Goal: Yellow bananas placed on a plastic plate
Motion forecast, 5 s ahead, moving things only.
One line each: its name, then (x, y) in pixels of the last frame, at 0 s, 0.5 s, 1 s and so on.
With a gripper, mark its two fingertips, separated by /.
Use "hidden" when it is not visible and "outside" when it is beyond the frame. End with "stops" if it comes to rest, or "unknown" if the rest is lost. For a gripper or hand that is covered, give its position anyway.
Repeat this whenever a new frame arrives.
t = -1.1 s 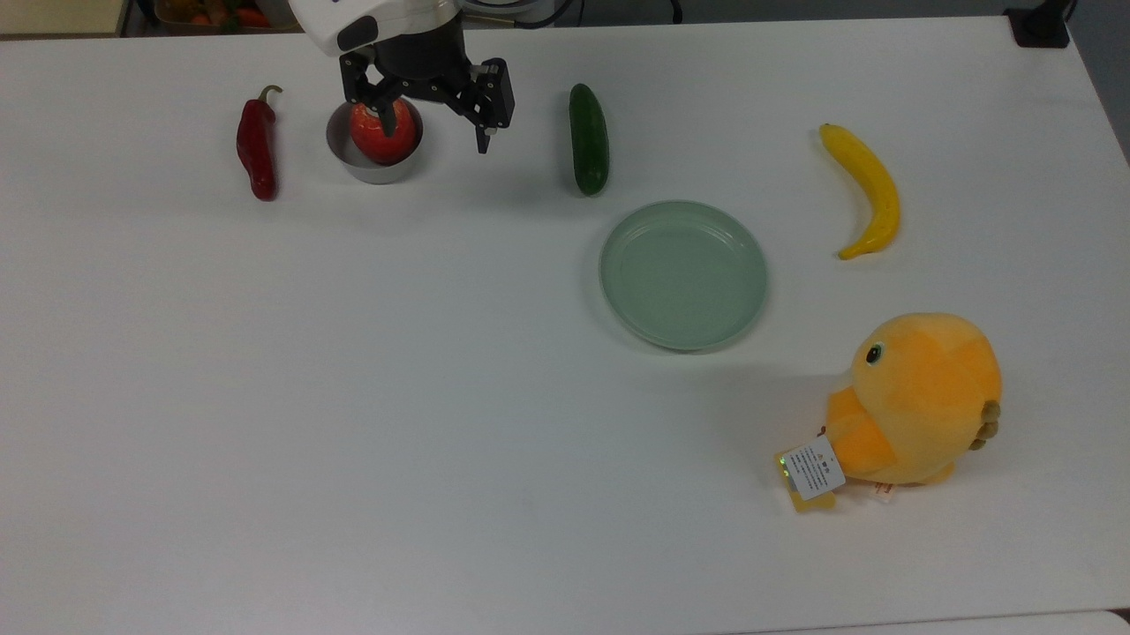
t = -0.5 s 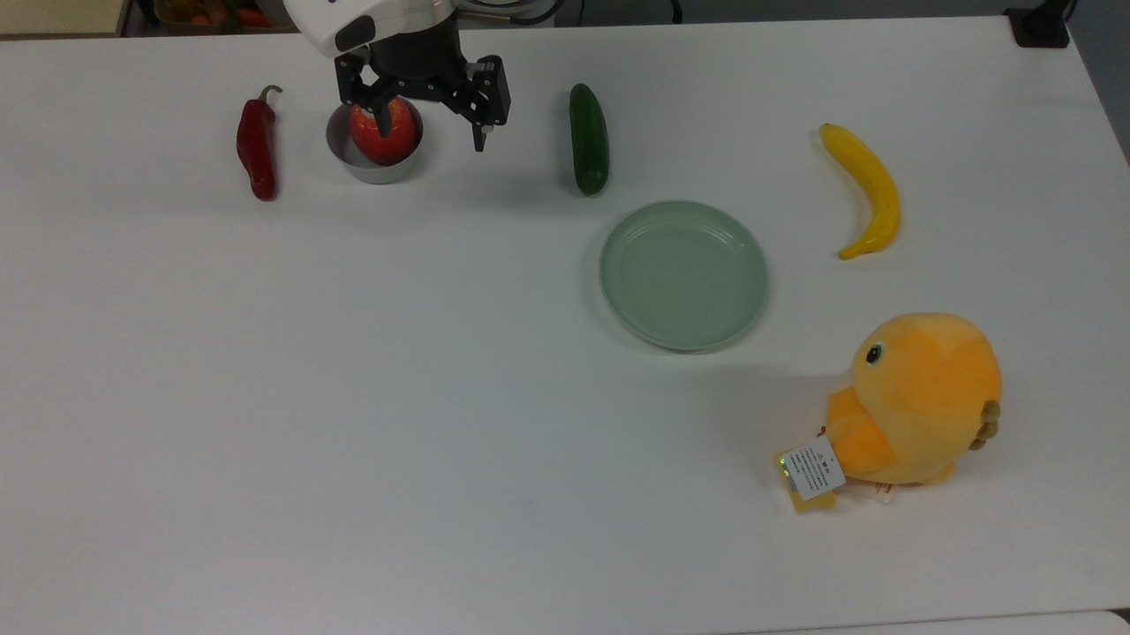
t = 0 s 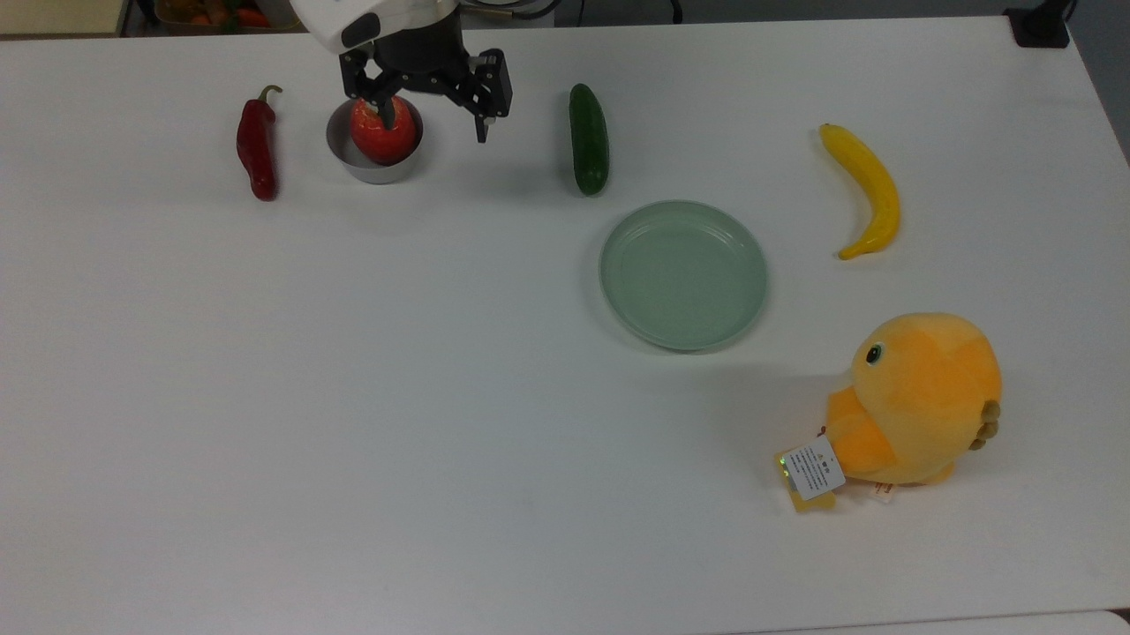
yellow banana: (874, 190) (874, 190) (874, 190) (874, 190) (874, 190) (874, 190) (872, 191) (857, 207) (835, 234) (733, 287) (690, 272)
gripper: (394, 124)/(479, 135) (455, 96)/(539, 100) (585, 83)/(667, 81) (728, 108)/(809, 101) (813, 118)/(889, 104) (845, 168)/(913, 156) (851, 196)/(893, 189) (860, 205)/(880, 202) (839, 233)/(861, 232) (727, 291)/(750, 294) (685, 269)/(707, 272)

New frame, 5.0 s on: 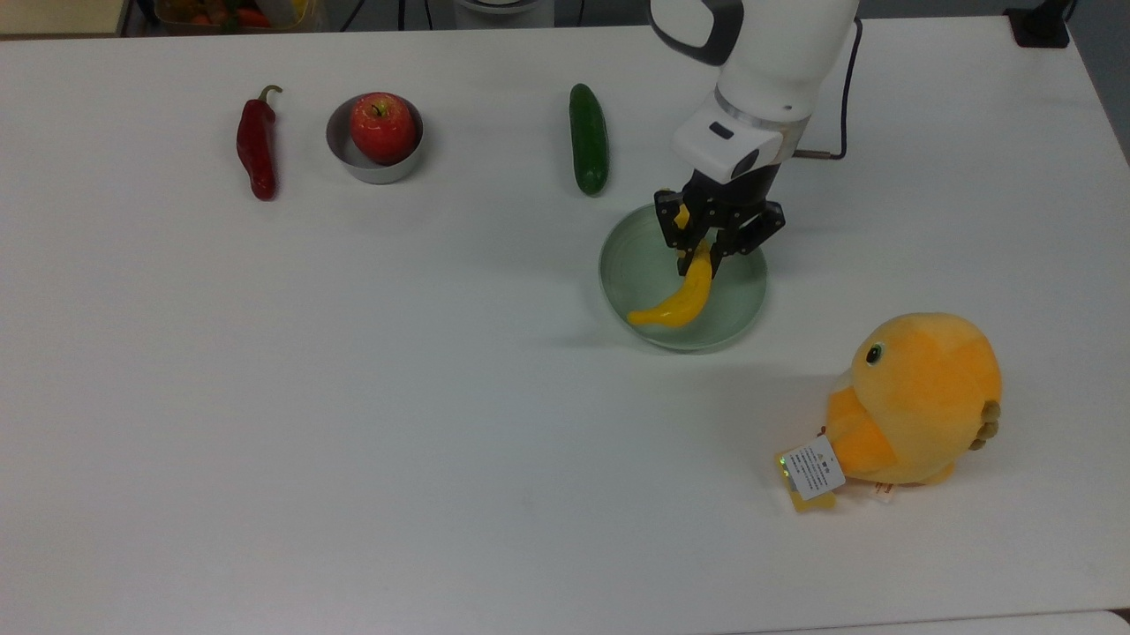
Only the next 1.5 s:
gripper: (684, 270)/(707, 273) (668, 253)/(737, 259) (646, 215)/(723, 228) (512, 122)/(599, 142)

